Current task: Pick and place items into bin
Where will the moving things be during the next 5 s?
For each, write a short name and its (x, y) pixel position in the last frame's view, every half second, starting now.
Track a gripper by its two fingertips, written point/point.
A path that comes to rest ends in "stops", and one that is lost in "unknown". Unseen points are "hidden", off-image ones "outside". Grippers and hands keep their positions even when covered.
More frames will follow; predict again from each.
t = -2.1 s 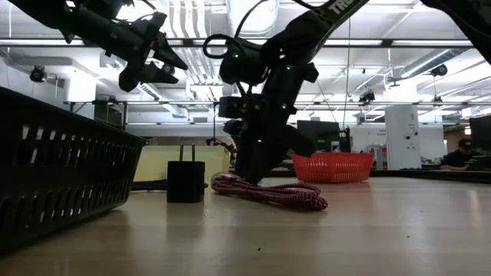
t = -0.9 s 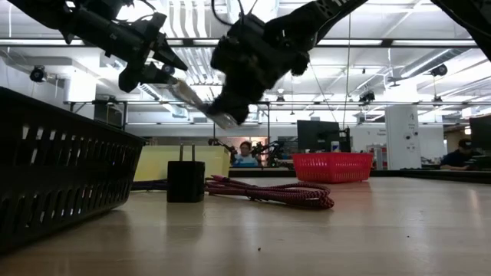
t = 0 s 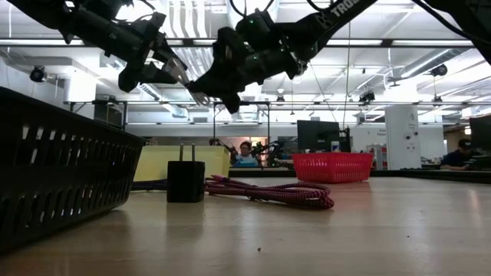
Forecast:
white coiled cable: (186, 81) (194, 103) hidden hidden hidden hidden hidden hidden hidden hidden hidden
red braided cable: (270, 192) (270, 192) (270, 192) (270, 192) (270, 192) (271, 192) (269, 193) (266, 193) (249, 191) (231, 101) (232, 11)
black wall charger: (186, 180) (186, 180) (186, 180) (186, 180) (186, 180) (186, 180) (186, 180) (186, 180) (133, 184) stops
dark gray slotted basket: (61, 169) (61, 169) (61, 169) (61, 169) (61, 169) (61, 169) (61, 169) (61, 169) (43, 168) stops
robot's left gripper: (176, 77)/(183, 65) (176, 77)/(183, 65) (176, 77)/(183, 65) (177, 77)/(184, 65) (178, 75)/(184, 64) (178, 75)/(184, 64) (178, 75)/(184, 64) (178, 76)/(184, 64) (178, 76)/(184, 65) (183, 66)/(186, 54) (191, 20)/(188, 4)
robot's right gripper: (189, 90)/(189, 90) (198, 110)/(201, 114) (194, 96)/(197, 106) (239, 119)/(243, 140) (261, 141)/(267, 158) (313, 183)/(314, 192) (296, 184)/(300, 194) (307, 200)/(308, 204) (304, 194)/(305, 194) (260, 112)/(260, 112) (238, 31)/(238, 31)

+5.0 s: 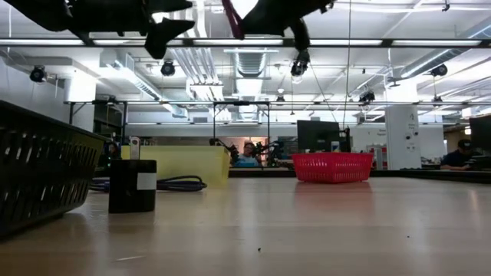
red braided cable: (232, 11) (222, 17) (224, 24) (223, 40) (212, 95) hidden hidden hidden hidden hidden hidden
robot's left gripper: (191, 20)/(188, 4) (209, 12)/outside (219, 20)/(217, 8) (219, 23)/(219, 21) (212, 85)/(212, 84) (190, 121)/(191, 120) (190, 120)/(197, 114) (196, 90)/(200, 79) (195, 66)/(195, 54) (193, 65)/(187, 52) (186, 115)/(175, 103)
robot's right gripper: (238, 31)/(238, 31) (230, 39)/(230, 39) (233, 48)/(233, 48) (234, 51)/(235, 52) (255, 89)/(256, 92) (255, 90)/(257, 93) (255, 90)/(257, 93) (246, 76)/(247, 80) (239, 95)/(241, 102) (245, 91)/(248, 98) (249, 96)/(252, 101)

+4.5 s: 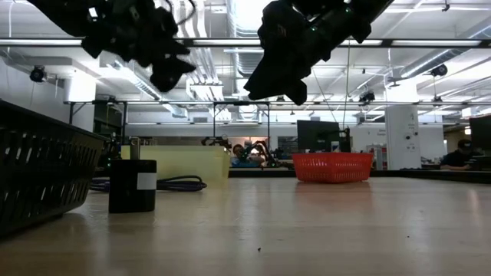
dark purple coiled cable: (148, 185) (148, 185) (148, 185) (148, 185) (148, 185) (148, 185) (148, 185) (149, 184) (142, 182) (196, 130) (210, 103)
yellow plastic bin: (176, 166) (176, 166) (178, 161) (182, 158) (183, 166) stops
robot's left gripper: (193, 65)/(187, 52) (186, 115)/(175, 103) (179, 171)/(168, 164) (182, 167)/(172, 160) (164, 161)/(149, 153) (154, 173)/(140, 169) (129, 175)/(110, 174) (129, 185)/(112, 185) (115, 174)/(115, 174) (172, 131)/(172, 131) (188, 102)/(188, 102)
robot's right gripper: (245, 91)/(248, 98) (249, 96)/(252, 101) (251, 98)/(253, 103) (253, 101)/(255, 105) (258, 105)/(259, 109) (258, 105)/(260, 109) (261, 108)/(263, 112) (265, 112)/(266, 115) stops

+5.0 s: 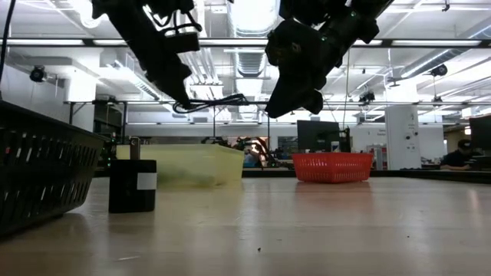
dark purple coiled cable: (210, 103) (193, 150) (183, 179) stops
robot's left gripper: (188, 102)/(188, 102) (181, 119)/(182, 120) (184, 101)/(192, 102) (175, 62)/(184, 58) (169, 62)/(176, 59) (169, 63)/(176, 59) (169, 63)/(176, 59) (169, 63)/(177, 59) (170, 63)/(177, 59) (174, 62)/(179, 56) (205, 2)/outside
robot's right gripper: (267, 114)/(269, 117) (269, 115)/(270, 117) (279, 120)/(280, 123) (280, 23)/(263, 53) outside/(378, 34) outside/(471, 44) outside outside outside (329, 90)/(320, 98) outside

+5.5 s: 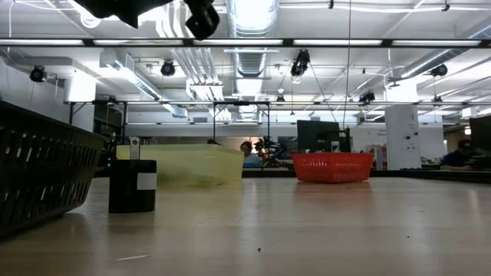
blue and white wall charger: hidden hidden hidden hidden hidden hidden (126, 9) (54, 29) (19, 48) hidden hidden
robot's left gripper: outside outside outside outside outside outside (136, 24)/outside (58, 53)/(50, 20) (35, 63)/(21, 26) (38, 72)/(15, 11) (58, 67)/(35, 7)
robot's right gripper: outside outside outside outside outside outside outside outside outside outside outside/(239, 14)

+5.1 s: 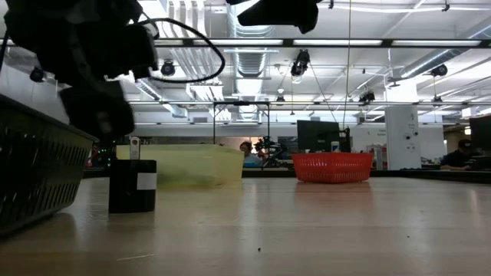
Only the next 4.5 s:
black wall charger: (133, 184) (133, 184) (133, 184) (133, 184) (133, 184) (133, 184) (142, 183) (156, 153) (104, 89) (35, 62)
robot's left gripper: (86, 71)/(63, 14) (185, 59)/(168, 17) (190, 118)/(183, 80) (180, 102)/(168, 58) (172, 128)/(146, 79) (159, 172)/(120, 135) (159, 191)/(125, 164) (169, 165)/(153, 149) (113, 90)/(91, 62) (40, 66)/outside
robot's right gripper: (227, 3)/(237, 22) outside/(254, 5) outside outside outside outside outside outside stops

